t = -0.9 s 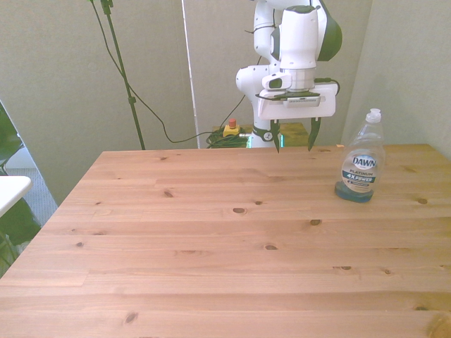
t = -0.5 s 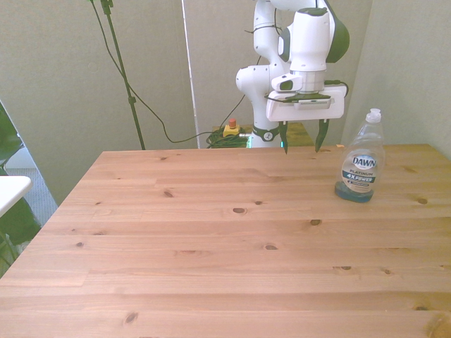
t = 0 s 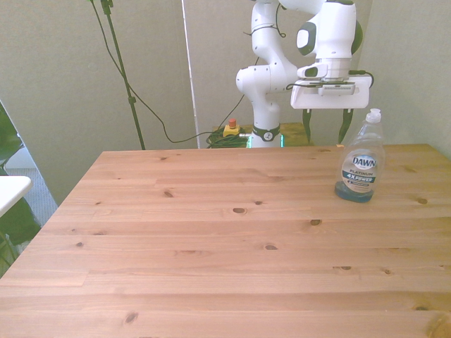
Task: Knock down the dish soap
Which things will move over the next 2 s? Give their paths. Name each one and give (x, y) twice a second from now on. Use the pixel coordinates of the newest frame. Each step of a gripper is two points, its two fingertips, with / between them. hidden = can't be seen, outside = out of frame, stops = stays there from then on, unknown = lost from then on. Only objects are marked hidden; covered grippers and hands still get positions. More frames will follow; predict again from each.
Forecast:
clear Dawn dish soap bottle: (362, 163) (362, 163) (362, 163) (362, 163) (346, 210)
robot gripper: (309, 144)/(339, 144) (331, 151)/(362, 151) (347, 155)/(376, 155) (360, 156)/(378, 156) (340, 179)/(348, 179)

